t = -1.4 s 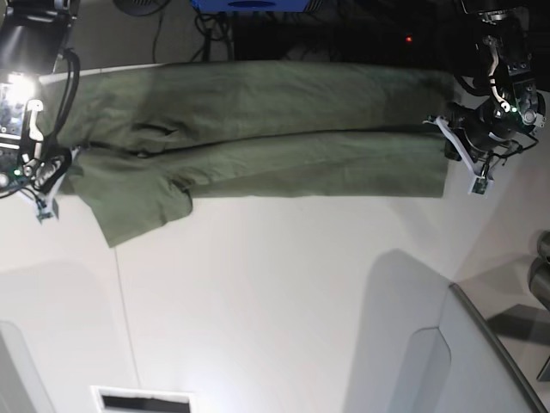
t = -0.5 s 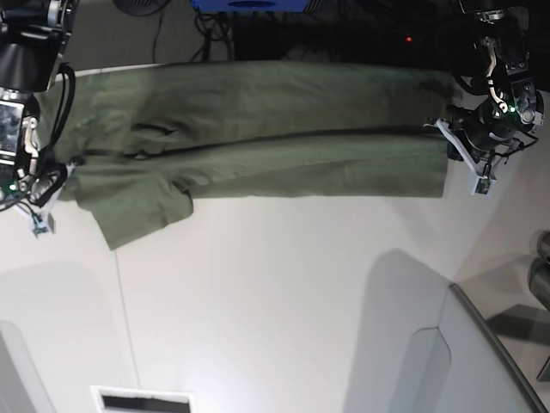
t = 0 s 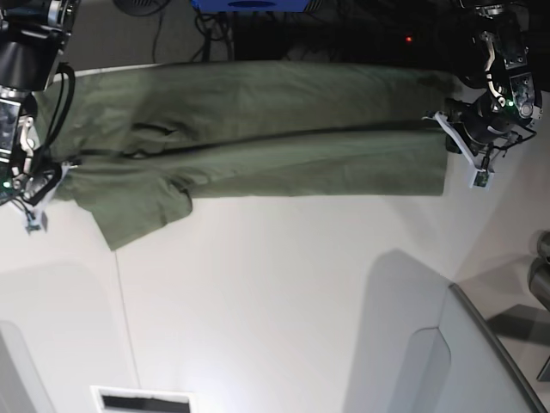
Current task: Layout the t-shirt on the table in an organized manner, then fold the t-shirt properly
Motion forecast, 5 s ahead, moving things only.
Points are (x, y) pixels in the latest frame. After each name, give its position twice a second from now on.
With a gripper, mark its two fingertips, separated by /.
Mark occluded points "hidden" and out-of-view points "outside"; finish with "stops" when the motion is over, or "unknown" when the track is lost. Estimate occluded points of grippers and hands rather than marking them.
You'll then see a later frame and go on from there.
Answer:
robot's left gripper: (452, 151)/(451, 151) (448, 143)/(446, 143) (473, 150)/(430, 142) (505, 132)/(466, 128) (493, 130)/(466, 126) (492, 131)/(465, 127) (486, 137)/(468, 135) (481, 144)/(469, 143) stops
robot's right gripper: (55, 179)/(54, 179) (53, 172)/(52, 172) (49, 177)/(11, 177) (94, 243)/(57, 251) (125, 240)/(92, 241) (125, 240)/(114, 240) (107, 243)/(106, 243) (106, 199)/(105, 199) (98, 153)/(97, 153) (108, 120)/(107, 120) (108, 108)/(107, 108)

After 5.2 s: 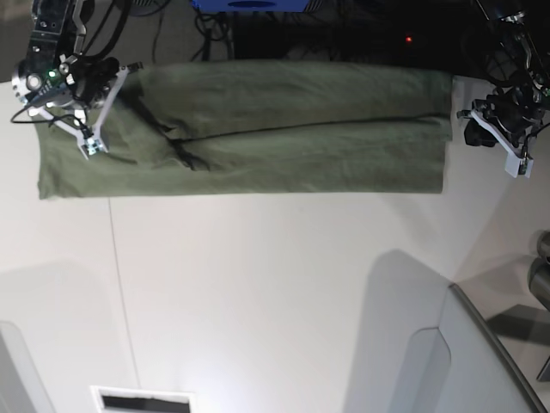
green t-shirt: (244, 129) (244, 129) (244, 129) (244, 129) (244, 129) (244, 129) (244, 129) (244, 129) (244, 129) (269, 134) (273, 135)
robot's left gripper: (480, 145)/(469, 144) (480, 145)/(469, 144) (476, 135)/(464, 134) (481, 131)/(470, 130) (482, 132)/(470, 131) (481, 132)/(469, 131) (482, 128)/(451, 132) (452, 141)/(424, 145) (431, 139)/(429, 140) (463, 164)/(461, 165) (454, 171)/(451, 170)
robot's right gripper: (112, 107)/(111, 107) (128, 102)/(101, 110) (137, 155)/(137, 155) (140, 172)/(140, 172) (188, 141)/(188, 141) (161, 148)/(161, 148) (147, 145)/(147, 145) stops

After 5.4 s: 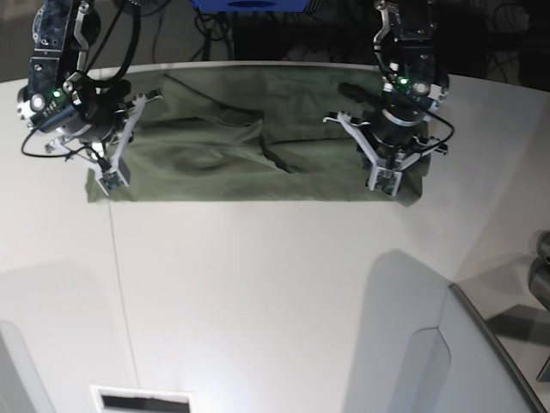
green t-shirt: (256, 134) (246, 134) (238, 133) (237, 133) (235, 133) (231, 133) stops
robot's left gripper: (367, 172)/(364, 171) (309, 163)/(306, 162) (283, 148)/(280, 147) (280, 154)/(278, 153) (268, 161)/(266, 160) (258, 154)/(255, 153) (245, 153)/(242, 150) (217, 168)/(206, 157) (332, 184)/(332, 184) (319, 161)/(318, 161) (287, 132)/(287, 132)

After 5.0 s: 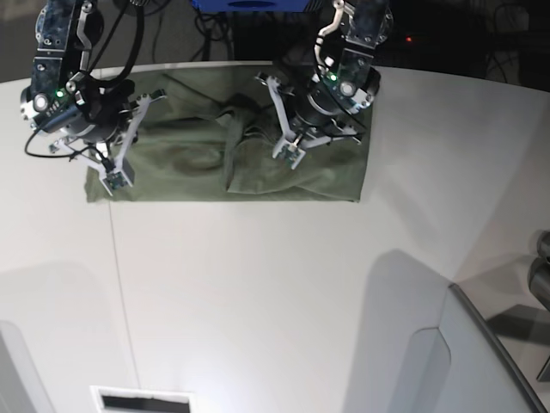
green t-shirt: (228, 133) (228, 133) (228, 133) (228, 133) (228, 133) (228, 133) (228, 133) (228, 133) (228, 133) (222, 137) (215, 144)
robot's left gripper: (287, 132)/(287, 132) (227, 99)/(226, 99) (274, 133)/(274, 133) (250, 109)/(250, 109) (249, 114)/(248, 114) (396, 99)/(396, 99) (447, 113)/(446, 113) (435, 106)/(435, 106) stops
robot's right gripper: (142, 145)/(141, 145) (141, 145)/(141, 145) (139, 145)/(139, 145) (139, 145)/(139, 145) (145, 144)/(145, 144) (253, 184)/(219, 209) (279, 176)/(257, 189) (258, 197)/(234, 206) (254, 188)/(233, 194) (233, 197)/(231, 198) (222, 191)/(220, 191)

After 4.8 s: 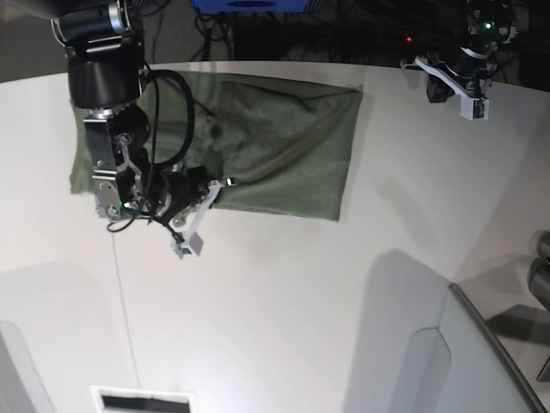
robot's left gripper: (433, 101)/(433, 101) (434, 112)/(433, 112) (457, 106)/(457, 106) (464, 118)/(464, 118) (463, 117)/(463, 117) (462, 112)/(461, 112) (462, 112)/(461, 112) (461, 112)/(461, 112) (454, 109)/(454, 109) stops
robot's right gripper: (221, 198)/(220, 198) (210, 205)/(196, 207) (216, 179)/(192, 182) (230, 118)/(200, 121) (264, 94)/(236, 101) (246, 97)/(245, 97) (221, 99)/(219, 99) (223, 90)/(206, 93) (165, 157)/(133, 155) (79, 167)/(48, 155) (100, 161)/(72, 152)

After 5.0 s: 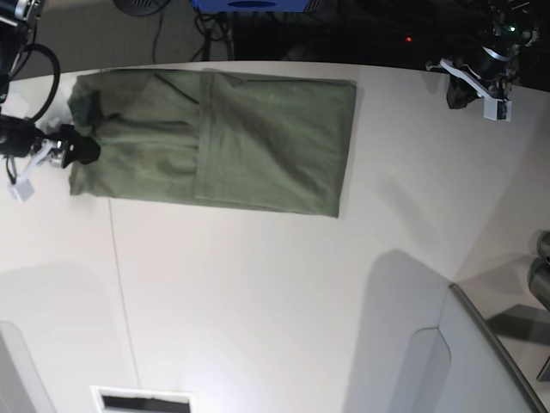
green t-shirt: (214, 141) (214, 141) (214, 141) (212, 141) (211, 142) (209, 142) (215, 148) (250, 151) (276, 151) (277, 149) (281, 144)
robot's left gripper: (454, 108)/(454, 108) (454, 108)/(454, 108) (454, 108)/(454, 108) (454, 109)/(454, 109) (453, 108)/(453, 108) (449, 106)/(449, 106) (450, 107)/(450, 107) (451, 107)/(450, 107) (398, 143)/(398, 143) (362, 137)/(362, 137) (355, 129)/(355, 129)
robot's right gripper: (100, 161)/(72, 152) (111, 152)/(83, 143) (129, 154)/(104, 144) (129, 149)/(106, 140) (124, 128)/(121, 126) (112, 139)/(110, 137) (138, 172)/(136, 171) (217, 162)/(214, 160) (246, 163)/(243, 162) (246, 163)/(243, 162) (265, 158)/(261, 157)

